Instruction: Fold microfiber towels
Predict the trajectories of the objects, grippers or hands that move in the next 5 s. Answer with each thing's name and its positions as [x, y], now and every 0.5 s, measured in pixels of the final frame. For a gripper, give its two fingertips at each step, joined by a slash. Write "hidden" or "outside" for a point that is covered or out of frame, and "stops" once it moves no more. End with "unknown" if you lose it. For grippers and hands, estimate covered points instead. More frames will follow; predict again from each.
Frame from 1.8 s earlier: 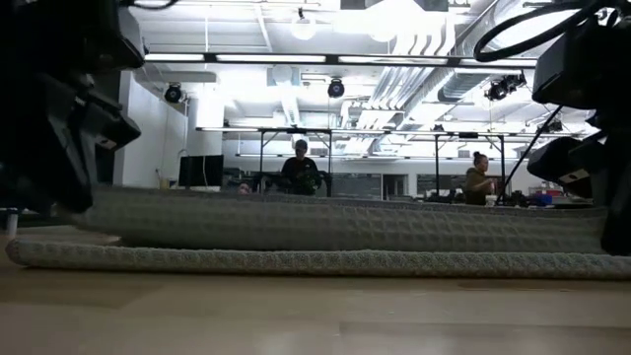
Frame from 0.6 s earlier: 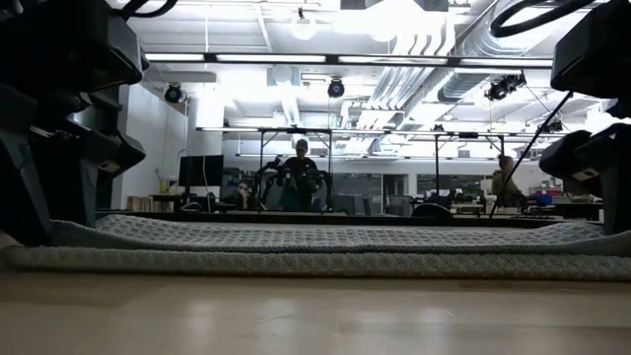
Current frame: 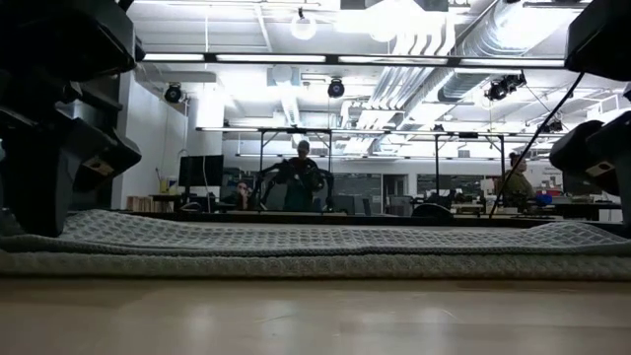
grey waffle-weave towel: [320, 249] [320, 249] [320, 249] [320, 249] [320, 249] [320, 249] [320, 249] [320, 251] [318, 253] [298, 251] [276, 248]
robot's left gripper: [35, 241]/outside [39, 242]/outside [106, 175]/[67, 164] [120, 190]/[93, 186] [131, 188]/[108, 186] [165, 193]/[150, 189] [151, 208]/[133, 207] [116, 249]/[115, 249] [112, 250]/[111, 250] [122, 238]/[122, 238] [146, 270]/[146, 270]
robot's right gripper: outside outside [618, 198]/[564, 210] [598, 237]/[557, 235] [599, 236]/[557, 233] [540, 173]/[514, 185] [554, 207]/[553, 208] [546, 217]/[546, 217] [532, 267]/[532, 267] [461, 253]/[461, 253] [428, 244]/[428, 244]

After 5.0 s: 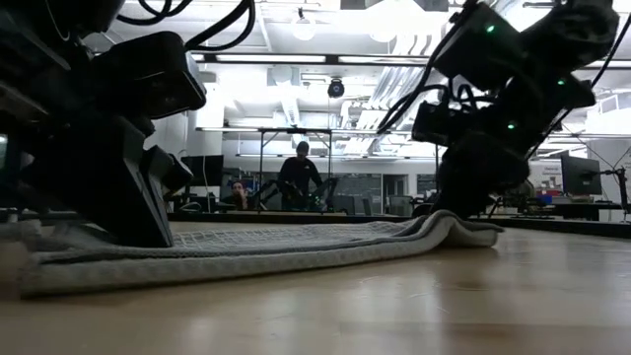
grey waffle-weave towel: [276, 248] [286, 248] [308, 248] [330, 249] [330, 249] [330, 249] [330, 249] [326, 250] [326, 250] [347, 252] [376, 255]
robot's left gripper: [146, 270]/[146, 270] [183, 256]/[183, 256] [251, 257]/[251, 257] [315, 247]/[315, 247] [330, 222]/[330, 222] [255, 214]/[255, 214] [276, 222]/[276, 222] [277, 255]/[277, 255] [288, 248]/[288, 248] [315, 261]/[315, 261] [357, 267]/[357, 267]
robot's right gripper: [428, 244]/[428, 244] [408, 237]/[408, 237] [387, 223]/[387, 223] [369, 204]/[369, 204] [385, 199]/[385, 199] [429, 204]/[429, 204] [429, 206]/[429, 206] [430, 233]/[430, 233] [413, 228]/[413, 228] [379, 239]/[379, 239] [364, 229]/[364, 229]

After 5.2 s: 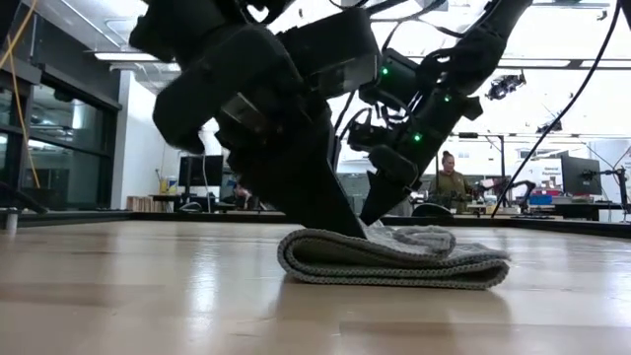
robot's left gripper: [359, 256]/[359, 256] [372, 190]/[372, 190] [307, 173]/[307, 173] [268, 192]/[268, 192] [266, 176]/[266, 176] [270, 174]/[270, 174] [268, 191]/[269, 183] [270, 191]/[273, 177] [292, 206]/[296, 190] [296, 221]/[303, 208] [294, 225]/[301, 213]
robot's right gripper: [361, 225]/[361, 225] [362, 179]/[362, 179] [387, 192]/[387, 192] [391, 195]/[391, 195] [386, 183]/[386, 183] [397, 197]/[397, 197] [393, 197]/[393, 197] [390, 193]/[394, 200] [386, 192]/[396, 205] [380, 211]/[390, 224] [376, 207]/[386, 222]

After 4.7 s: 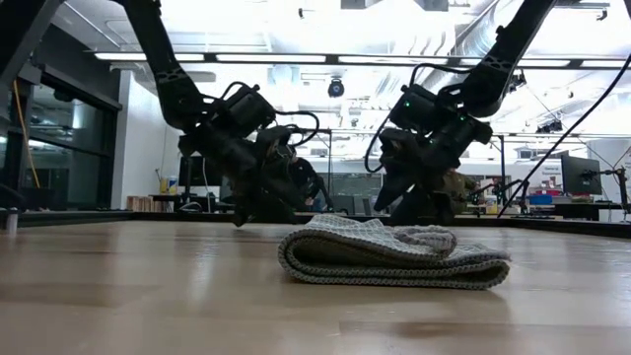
robot's left gripper: [296, 222]/[303, 209] [294, 226]/[303, 211] [299, 225]/[311, 205] [304, 230]/[317, 209] [303, 231]/[315, 211] [303, 231]/[315, 213] [308, 225]/[309, 224] [310, 223]/[310, 222] [308, 224]/[308, 223] [318, 216]/[319, 216] [307, 191]/[307, 191]
robot's right gripper: [377, 208]/[387, 222] [374, 207]/[385, 221] [372, 207]/[382, 220] [360, 218]/[370, 233] [360, 219]/[370, 234] [360, 221]/[366, 229] [362, 224]/[364, 226] [363, 224]/[363, 225] [363, 223]/[363, 224] [362, 201]/[362, 201] [365, 210]/[365, 210]

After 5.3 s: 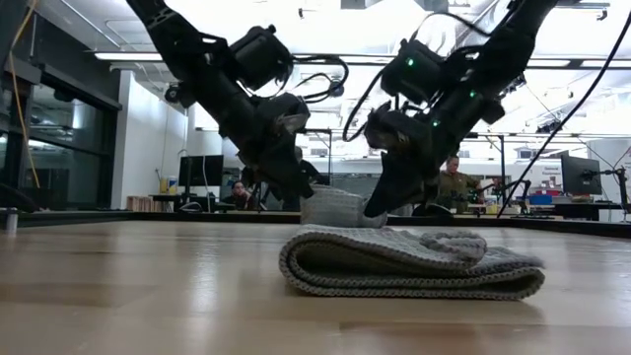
grey waffle-weave towel: [392, 252] [391, 244] [392, 239] [392, 235] [392, 226] [408, 237] [410, 234] [412, 231] [415, 236] [420, 243] [424, 250]
robot's left gripper: [307, 196]/[307, 196] [314, 173]/[314, 173] [312, 162]/[312, 162] [300, 167]/[300, 167] [300, 137]/[300, 137] [338, 142]/[338, 142] [326, 106]/[326, 106] [301, 119]/[301, 119] [312, 165]/[306, 146] [335, 138]/[329, 95] [329, 161]/[330, 147]
robot's right gripper: [368, 214]/[368, 214] [388, 175]/[388, 175] [402, 173]/[402, 173] [416, 177]/[416, 177] [437, 175]/[436, 175] [447, 147]/[447, 147] [482, 93]/[482, 93] [482, 176]/[482, 176] [509, 182]/[486, 197] [576, 110]/[488, 180] [462, 153]/[442, 177]

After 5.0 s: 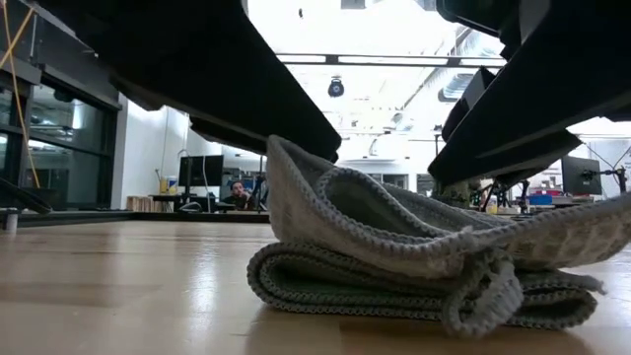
grey waffle-weave towel: [424, 250] [424, 252] [424, 253] [424, 253] [424, 253] [424, 253] [424, 254] [425, 255] [426, 255] [429, 256] [439, 258]
robot's left gripper: [329, 161]/[330, 147] [301, 130]/[301, 116] [288, 142]/[288, 133] [289, 142]/[289, 134] [289, 143]/[289, 134] stops
robot's right gripper: [462, 153]/[442, 177] [446, 255]/[446, 255] [482, 160]/[482, 160] [380, 208]/[380, 208] [398, 173]/[397, 174] [422, 180]/[399, 197] [423, 194]/[403, 207] [428, 244]/[409, 247] [416, 234]/[415, 235] [452, 197]/[451, 197] [514, 238]/[502, 241]

